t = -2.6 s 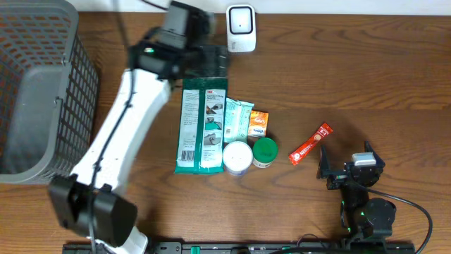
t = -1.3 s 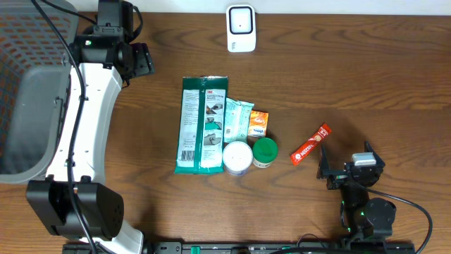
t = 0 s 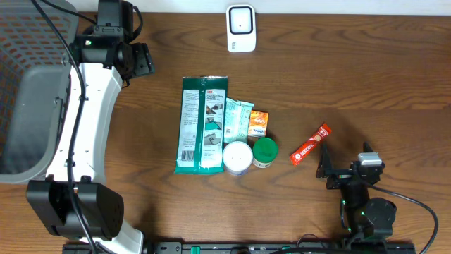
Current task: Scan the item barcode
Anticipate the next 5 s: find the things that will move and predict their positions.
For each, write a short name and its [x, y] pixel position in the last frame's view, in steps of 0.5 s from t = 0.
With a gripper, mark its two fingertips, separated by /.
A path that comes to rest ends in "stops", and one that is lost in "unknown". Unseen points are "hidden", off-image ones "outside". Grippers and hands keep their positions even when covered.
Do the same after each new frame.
red stick sachet: [311, 144] [311, 144] [311, 144] [311, 144] [311, 144] [311, 144] [311, 143] [306, 138] [291, 125] [294, 120] [288, 130]
robot's right gripper: [324, 146]/[361, 145] [345, 138]/[386, 143] [321, 147]/[344, 154] [313, 154]/[326, 165] [305, 153]/[319, 163] [305, 150]/[319, 159] [297, 136]/[313, 146] [302, 143]/[302, 143] [286, 126]/[286, 126] [291, 123]/[291, 123] [281, 135]/[281, 135]

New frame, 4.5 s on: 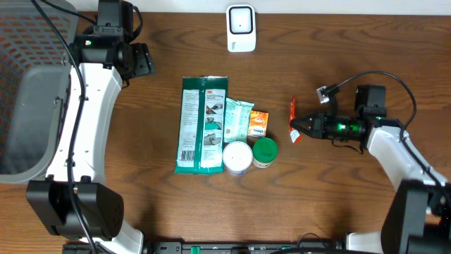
red stick sachet: [294, 120] [288, 130] [287, 140] [288, 145] stops
robot's right gripper: [291, 123]/[291, 123] [281, 135]/[281, 135] [293, 141]/[297, 146] [307, 140]/[317, 146] [298, 120]/[314, 121] [257, 125]/[274, 120] [247, 136]/[268, 129] [230, 146]/[250, 135] [212, 168]/[229, 154] [240, 145]/[241, 145] [261, 146]/[261, 146]

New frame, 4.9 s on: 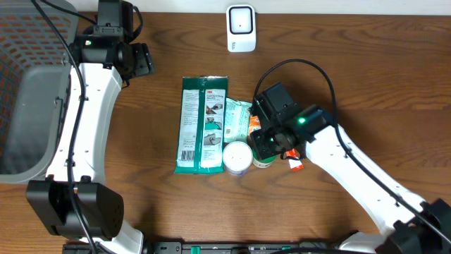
robot's right gripper: [259, 146]/[259, 146] [268, 142]/[268, 142] [278, 134]/[278, 134] [279, 140]/[279, 140] [277, 135]/[286, 133] [268, 126]/[276, 124] [245, 136]/[245, 136] [222, 160]/[222, 160] [219, 165]/[219, 165] [222, 171]/[222, 171] [224, 192]/[225, 191]

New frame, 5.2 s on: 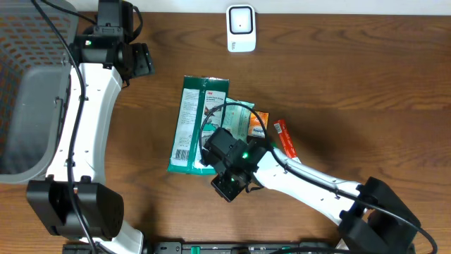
red stick sachet: [288, 145] hidden [288, 145] [288, 145] [288, 145] [288, 145] [288, 145] [291, 145] [293, 141] [289, 122] [274, 122]
robot's right gripper: [221, 191]/[222, 190] [210, 165]/[216, 159] [223, 146]/[235, 139] [276, 134]/[310, 130] [301, 147]/[313, 148] [290, 153]/[304, 154] [284, 153]/[297, 153] [289, 160]/[300, 160] [301, 166]/[301, 166] [299, 138]/[299, 138] [285, 140]/[285, 140]

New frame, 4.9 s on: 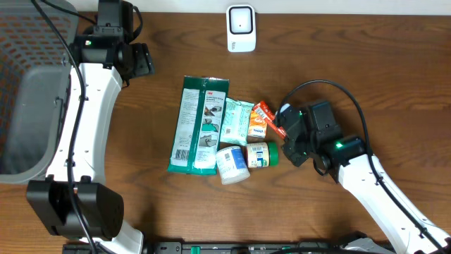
red stick sachet: [275, 123] [270, 121] [265, 126] [265, 125] [265, 125] [265, 125] [266, 122] [265, 116] [263, 115] [255, 120] [249, 115]
robot's left gripper: [107, 68]/[139, 62] [107, 68]/[139, 62] [108, 68]/[139, 62] [107, 68]/[139, 62] [107, 68]/[139, 62] [107, 68]/[139, 62] [107, 68]/[139, 62] [107, 68]/[139, 62] [107, 68]/[139, 62] [107, 68]/[139, 62] [107, 55]/[139, 48]
robot's right gripper: [286, 140]/[286, 140] [285, 134]/[285, 134] [280, 138]/[280, 138] [280, 137]/[280, 137] [280, 137]/[280, 137] [280, 137]/[280, 137] [280, 136]/[280, 136] [278, 131]/[278, 131] [272, 132]/[272, 132] [264, 136]/[264, 136] [258, 133]/[258, 133]

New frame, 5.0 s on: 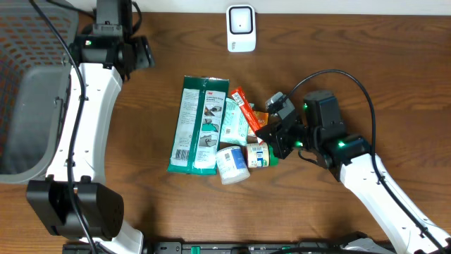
red stick sachet: [249, 115] [247, 130] [254, 119] [264, 96] [272, 73] [270, 69] [268, 64] [267, 60] [267, 58] stops
robot's left gripper: [107, 55]/[139, 48] [107, 52]/[139, 44] [143, 63]/[165, 59] [204, 68]/[220, 67] [246, 66]/[259, 73] [254, 65]/[267, 73] [257, 59]/[269, 68] [262, 59]/[271, 66] [264, 60]/[269, 64] stops
robot's right gripper: [258, 133]/[258, 133] [260, 146]/[260, 146] [264, 135]/[264, 135] [268, 116]/[268, 116] [271, 98]/[271, 98] [265, 90]/[265, 90] [262, 86]/[262, 86] [261, 83]/[261, 83] stops

